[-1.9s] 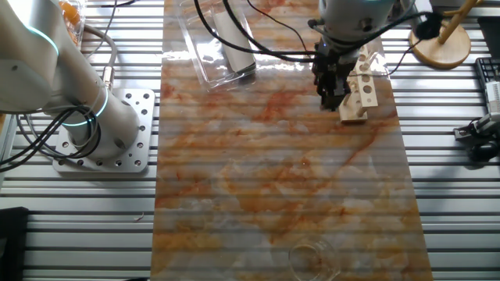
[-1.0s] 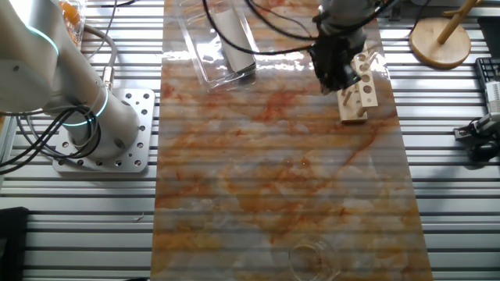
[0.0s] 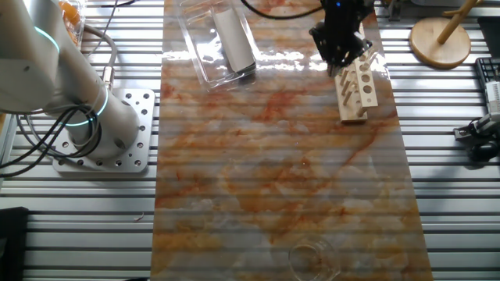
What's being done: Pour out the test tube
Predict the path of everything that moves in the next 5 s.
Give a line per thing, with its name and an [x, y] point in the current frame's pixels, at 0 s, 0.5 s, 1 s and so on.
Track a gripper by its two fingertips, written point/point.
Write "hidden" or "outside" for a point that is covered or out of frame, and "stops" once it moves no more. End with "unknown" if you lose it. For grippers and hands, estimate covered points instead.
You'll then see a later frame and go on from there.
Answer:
gripper: [332, 72]/[332, 72] [332, 68]/[332, 68] [330, 63]/[330, 63] [329, 62]/[329, 62] [330, 54]/[330, 54] [331, 49]/[331, 49] [332, 49]/[332, 49] [332, 49]/[332, 49] [332, 49]/[332, 49] [335, 40]/[335, 40] [338, 35]/[343, 34]

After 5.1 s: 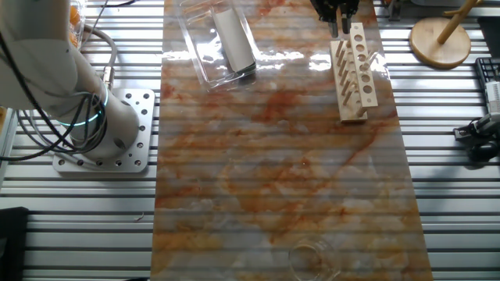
gripper: [338, 35]/[343, 34] [338, 36]/[346, 34] [339, 39]/[347, 37] [340, 42]/[348, 40] [340, 41]/[348, 38] [342, 44]/[349, 41] [342, 47]/[350, 44] [344, 49]/[351, 45] [340, 49]/[353, 44] [341, 48]/[354, 42] [349, 56]/[362, 49]

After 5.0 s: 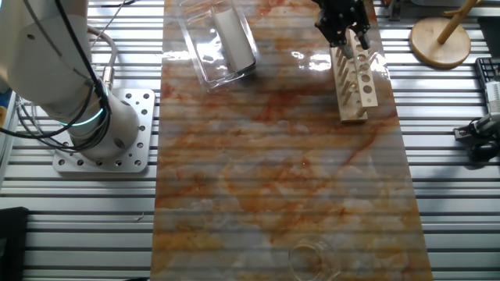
gripper: [351, 56]/[365, 48] [354, 57]/[367, 50] [356, 63]/[369, 55] [357, 65]/[370, 58] [359, 66]/[370, 60] [361, 66]/[368, 62] [360, 67]/[368, 62] stops

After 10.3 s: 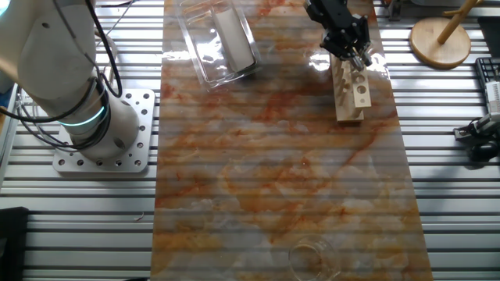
clear glass test tube: [360, 67] [360, 64] [359, 61] [359, 60] [359, 60] [359, 60] [359, 59] [359, 57] [360, 50] [361, 46] [362, 43]
gripper: [363, 67]/[368, 64] [363, 65]/[367, 62] [362, 64]/[366, 61] [362, 63]/[367, 60] [362, 62]/[367, 59] [362, 62]/[367, 60] [362, 62]/[366, 59] [363, 57]/[367, 55] [364, 54]/[368, 52] [364, 49]/[368, 46] [363, 46]/[368, 43]

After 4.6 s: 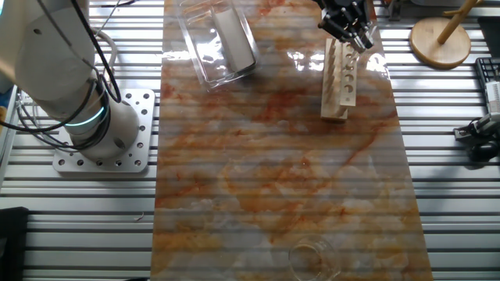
clear glass test tube: [361, 46] [362, 42] [362, 48] [363, 52] [363, 52] [362, 54] [361, 64] [360, 76] [359, 86] [352, 100] [345, 108]
gripper: [364, 48]/[368, 46] [364, 46]/[368, 44] [365, 53]/[369, 50] [363, 58]/[369, 55] [362, 57]/[368, 54] [361, 60]/[367, 58] [360, 72]/[366, 70] [357, 87]/[363, 84] [356, 98]/[362, 96] [349, 110]/[355, 108] [341, 117]/[347, 116]

